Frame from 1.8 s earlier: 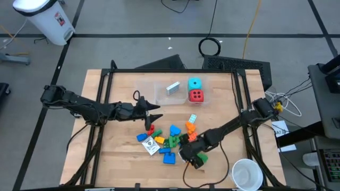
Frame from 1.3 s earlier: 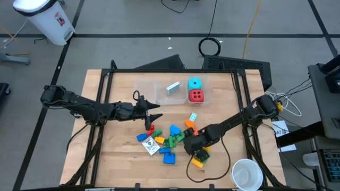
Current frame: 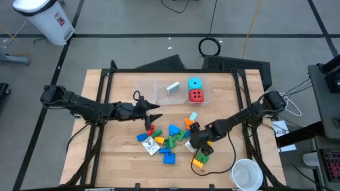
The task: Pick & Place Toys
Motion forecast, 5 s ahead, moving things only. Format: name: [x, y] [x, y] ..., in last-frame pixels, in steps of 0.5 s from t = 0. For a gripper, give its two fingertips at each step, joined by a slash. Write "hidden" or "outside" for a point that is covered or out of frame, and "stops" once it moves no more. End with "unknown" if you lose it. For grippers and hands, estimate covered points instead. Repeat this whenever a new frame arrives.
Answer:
white patterned card deck: [192, 145] [192, 145] [192, 144] [193, 139] [190, 138] [189, 136] [189, 135] [188, 134] [184, 121] [183, 114] [182, 120]
robot's left gripper: [160, 106]/[163, 114] [160, 106]/[163, 114] [160, 106]/[163, 114] [160, 106]/[163, 114] [160, 106]/[163, 114] [160, 106]/[163, 114] [160, 107]/[163, 114] [160, 107]/[163, 115] [171, 117]/[171, 126] [175, 112]/[177, 121] [177, 114]/[178, 123]
robot's right gripper: [197, 147]/[191, 136] [199, 147]/[193, 136] [201, 145]/[197, 134] [197, 145]/[194, 133] [196, 142]/[191, 131] [195, 139]/[191, 131] [192, 139]/[191, 135] [189, 135]/[189, 134] [183, 120]/[183, 119] [182, 117]/[182, 116] [181, 122]/[181, 121]

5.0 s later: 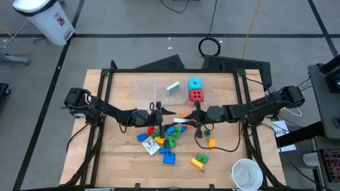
white patterned card deck: [182, 120] [181, 119] [177, 100] [173, 90] [169, 89] [168, 90] [165, 92] stops
white patterned card deck: [151, 145] [151, 145] [151, 145] [151, 145] [151, 145] [151, 145] [151, 145] [151, 145] [152, 147] [154, 149] [156, 152]
robot's left gripper: [176, 113]/[178, 123] [178, 119]/[178, 122] [173, 95]/[174, 97] [170, 91]/[171, 93] [166, 88]/[167, 90] [166, 87]/[169, 92] [160, 82]/[164, 86] [164, 87]/[168, 92] [161, 132]/[157, 147] [147, 144]/[146, 156] [148, 151]/[150, 159]
robot's right gripper: [181, 122]/[181, 121] [181, 122]/[181, 120] [188, 114]/[189, 105] [188, 112]/[190, 104] [188, 110]/[190, 103] [188, 110]/[190, 103] [188, 110]/[190, 103] [188, 110]/[190, 103] [188, 110]/[190, 103] [188, 111]/[189, 105] [188, 114]/[188, 108]

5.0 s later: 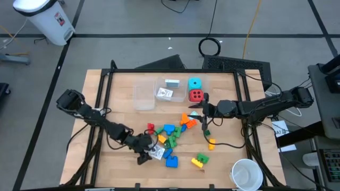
white patterned card deck: [156, 152] [157, 152] [157, 152] [157, 153] [157, 152] [158, 150] [159, 147] [161, 145] [162, 143] stops
yellow brick: [161, 139] [161, 139] [161, 139] [161, 139] [162, 139] [162, 137] [163, 136] [164, 135] [165, 134] stops
robot's left gripper: [148, 152]/[150, 160] [156, 142]/[155, 153] [163, 143]/[162, 153] [156, 138]/[156, 153] [155, 144]/[154, 157] [151, 140]/[151, 152] [156, 142]/[154, 154] [157, 140]/[155, 152] [156, 137]/[155, 148] [157, 143]/[157, 146] [158, 146]/[158, 146]

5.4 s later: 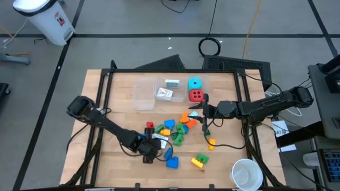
robot's left gripper: [157, 145]/[157, 145] [162, 140]/[163, 152] [160, 137]/[158, 147] [161, 132]/[159, 141] [168, 136]/[169, 145] [165, 133]/[168, 141] [164, 134]/[168, 141] [164, 130]/[169, 142] [167, 131]/[169, 142] [162, 131]/[162, 142] [161, 132]/[162, 145]

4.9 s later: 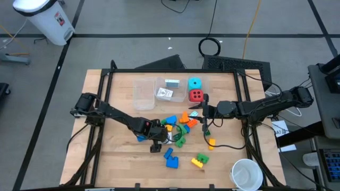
white patterned card deck: [164, 137] [164, 136] [164, 129] [166, 117] [168, 105] [169, 100] [170, 83] [170, 89] [176, 94] stops
robot's left gripper: [161, 132]/[162, 145] [161, 132]/[161, 144] [161, 123]/[163, 134] [163, 106]/[166, 117] [164, 99]/[166, 110] [164, 95]/[168, 108] [159, 85]/[163, 94] [159, 86]/[163, 94] [159, 86]/[163, 94] [159, 89]/[163, 96] [161, 98]/[164, 106]
robot's right gripper: [188, 115]/[188, 109] [188, 115]/[188, 109] [188, 115]/[188, 109] [180, 111]/[181, 103] [168, 107]/[169, 100] [169, 100]/[169, 99] [173, 86]/[173, 85] [172, 91]/[172, 90] [167, 96]/[169, 90] [174, 103]/[174, 96] [200, 128]/[199, 121]

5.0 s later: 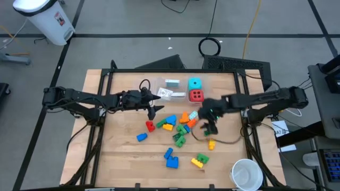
small dark green brick: [207, 133] [208, 133] [208, 133] [205, 130] [198, 125] [190, 122] [188, 121] [187, 119] [186, 119] [183, 114] [162, 99]
robot's left gripper: [161, 98]/[164, 106] [161, 99]/[165, 107] [161, 98]/[164, 105] [161, 98]/[164, 105] [170, 101]/[172, 110] [185, 112]/[184, 122] [187, 115]/[185, 124] [188, 116]/[186, 125] [188, 118]/[186, 122] [185, 114]/[185, 119] [163, 95]/[166, 100]
robot's right gripper: [200, 128]/[199, 121] [207, 135]/[205, 128] [208, 135]/[206, 129] [207, 133]/[207, 131] [193, 123]/[193, 122] [187, 123]/[187, 121] [186, 122]/[186, 120] [184, 120]/[184, 118] [185, 121]/[184, 120] [185, 123]/[184, 117] [193, 119]/[191, 109]

